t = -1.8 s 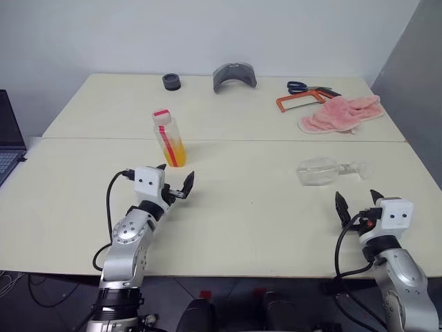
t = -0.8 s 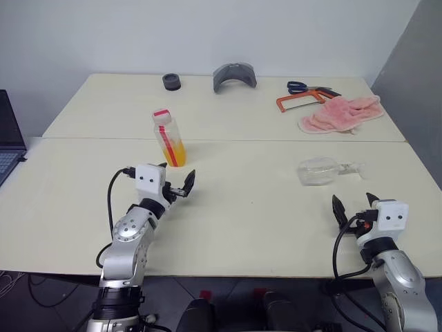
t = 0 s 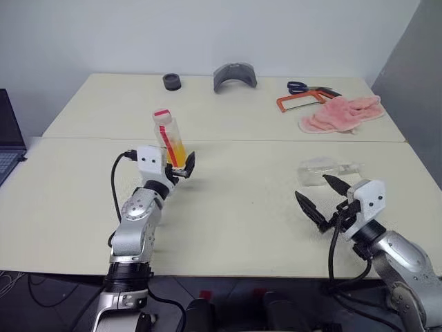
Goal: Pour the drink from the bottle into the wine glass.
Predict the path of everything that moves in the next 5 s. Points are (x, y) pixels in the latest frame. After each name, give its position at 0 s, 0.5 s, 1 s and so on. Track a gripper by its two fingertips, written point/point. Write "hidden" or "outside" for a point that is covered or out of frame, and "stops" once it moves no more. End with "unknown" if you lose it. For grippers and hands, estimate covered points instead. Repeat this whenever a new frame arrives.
clear bottle with orange drink: (169, 140) (169, 140) (170, 139) (171, 139) (172, 138) (172, 138) (172, 138) (173, 138) (182, 142) (247, 166) (257, 170)
bottle cap with red stripe: (162, 116) (163, 115) (164, 115) (164, 114) (164, 114) (164, 114) (164, 114) (166, 113) (177, 116) (249, 141) (259, 146)
left gripper: (165, 147)/(194, 151) (160, 141)/(189, 145) (158, 138)/(188, 142) (156, 135)/(186, 139) (156, 131)/(186, 136) (161, 125)/(191, 129) (161, 120)/(191, 124) (165, 119)/(187, 122) (173, 122)/(194, 127) (253, 146)/(266, 157) (265, 153)/(274, 165)
right gripper: (295, 191)/(323, 175) (285, 196)/(309, 177) (279, 196)/(303, 175) (274, 196)/(296, 174) (268, 194)/(290, 171) (265, 191)/(286, 167) (264, 192)/(285, 168) (264, 192)/(285, 167) (271, 188)/(292, 164) (285, 185)/(311, 159) (278, 176)/(299, 153)

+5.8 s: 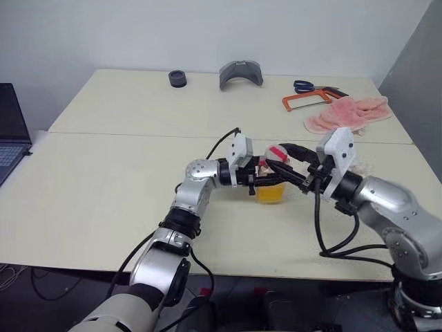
clear bottle with orange drink: (272, 176) (272, 177) (272, 172) (272, 172) (273, 174) (273, 173) (270, 170) stops
bottle cap with red stripe: (276, 154) (277, 155) (276, 148) (277, 149) (277, 151) (277, 151) (274, 147) stops
left gripper: (282, 165)/(287, 178) (288, 164)/(293, 178) (285, 156)/(293, 170) (286, 157)/(293, 171) (287, 160)/(293, 175) (288, 161)/(293, 176) (283, 158)/(289, 172) (283, 157)/(289, 171) (283, 154)/(289, 169) (280, 154)/(287, 168) (280, 156)/(287, 171)
right gripper: (265, 160)/(278, 144) (275, 164)/(289, 139) (274, 154)/(301, 130) (263, 153)/(291, 136) (263, 157)/(279, 140) (270, 164)/(282, 142) (270, 157)/(292, 138) (261, 148)/(287, 135) (261, 146)/(283, 137) (260, 145)/(282, 137) (258, 141)/(283, 130)

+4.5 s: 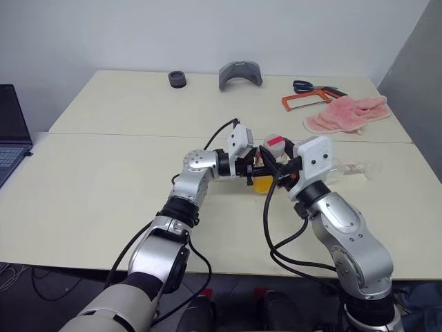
right gripper: (260, 145)/(282, 137) (258, 141)/(283, 130) (261, 149)/(284, 133) (264, 159)/(285, 135) (261, 157)/(285, 134) (270, 156)/(296, 135) (280, 163)/(305, 142) (271, 161)/(295, 138) (263, 149)/(290, 125) (265, 149)/(292, 127) (267, 155)/(293, 134)

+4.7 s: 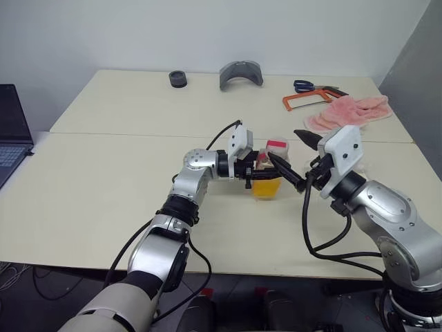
clear bottle with orange drink: (269, 171) (269, 171) (269, 171) (270, 171) (270, 171) (269, 170) (268, 169) (257, 158) (218, 134) (184, 131) (176, 132)
bottle cap with red stripe: (276, 147) (276, 147) (276, 147) (277, 147) (296, 156) (328, 171) (360, 186) (368, 222) hidden hidden hidden
left gripper: (281, 158)/(287, 173) (281, 158)/(287, 173) (281, 158)/(287, 173) (281, 158)/(287, 173) (282, 157)/(287, 172) (281, 156)/(288, 171) (281, 156)/(288, 169) (266, 142)/(276, 154) (214, 116)/(233, 123) (172, 113)/(193, 116) (164, 114)/(186, 116)
right gripper: (267, 152)/(294, 131) (267, 158)/(292, 136) (266, 158)/(290, 135) (264, 154)/(287, 133) (283, 161)/(304, 143) (315, 173)/(335, 162) (347, 186)/(365, 181) (348, 212)/(376, 206) (290, 190)/(316, 169) (229, 164)/(251, 142) (223, 167)/(244, 144)

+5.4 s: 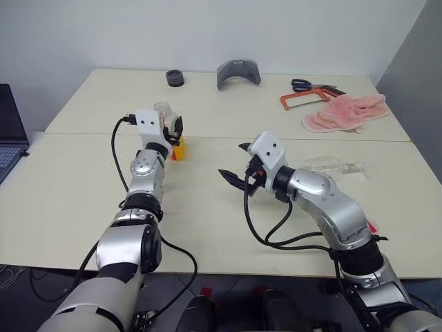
clear bottle with orange drink: (170, 132) (169, 132) (170, 133) (172, 133) (173, 133) (172, 133) (171, 133) (169, 133) (168, 133) (165, 134) (161, 135)
bottle cap with red stripe: (368, 227) (368, 227) hidden hidden hidden (368, 227) (368, 227) hidden hidden hidden (349, 214)
clear wine glass: (335, 170) (335, 170) (335, 170) (335, 170) (336, 171) (336, 171) (335, 170) (327, 158) (316, 143) (295, 143) (274, 143)
left gripper: (157, 114)/(181, 116) (155, 129)/(185, 131) (159, 146)/(187, 151) (186, 160)/(210, 172) (236, 171)/(249, 194) (258, 178)/(262, 208) (258, 175)/(263, 205) (254, 170)/(262, 198) (244, 166)/(256, 192) (226, 163)/(240, 186) (207, 160)/(224, 181)
right gripper: (218, 169)/(238, 145) (219, 173)/(239, 149) (246, 192)/(266, 167) (294, 205)/(317, 181) (345, 202)/(366, 176) (356, 186)/(366, 159) (352, 175)/(360, 149) (335, 166)/(341, 151) (314, 158)/(320, 156) (289, 157)/(296, 154) (264, 156)/(271, 153)

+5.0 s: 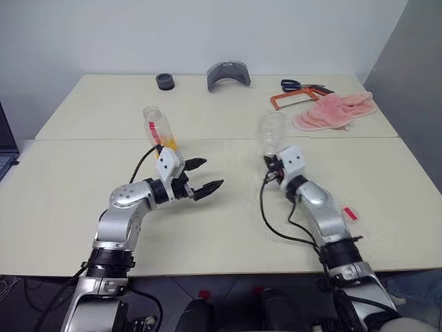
clear bottle with orange drink: (161, 135) (164, 134) (164, 134) (165, 134) (169, 133) (170, 133) (171, 132) (173, 132) (175, 132) (201, 117) (221, 106)
bottle cap with red stripe: (349, 214) (352, 216) (352, 216) (353, 217) (356, 218) (357, 219) hidden hidden hidden hidden hidden
clear wine glass: (274, 143) (256, 141) (252, 143) (253, 143) (256, 144) (259, 144) stops
left gripper: (207, 160)/(224, 181) (201, 154)/(220, 173) (198, 147)/(218, 166) (201, 148)/(221, 167) (189, 150)/(212, 166) (159, 150)/(186, 157) (156, 140)/(184, 146) (155, 130)/(184, 134) (161, 124)/(185, 127) (192, 107)/(212, 114) (213, 95)/(233, 105)
right gripper: (264, 156)/(271, 153) (243, 158)/(258, 151) (230, 166)/(251, 151) (240, 177)/(262, 161) (253, 197)/(273, 176) (254, 204)/(273, 178) (251, 199)/(270, 172) (248, 194)/(268, 167) (247, 192)/(268, 165) (262, 175)/(286, 151) (273, 163)/(300, 140)

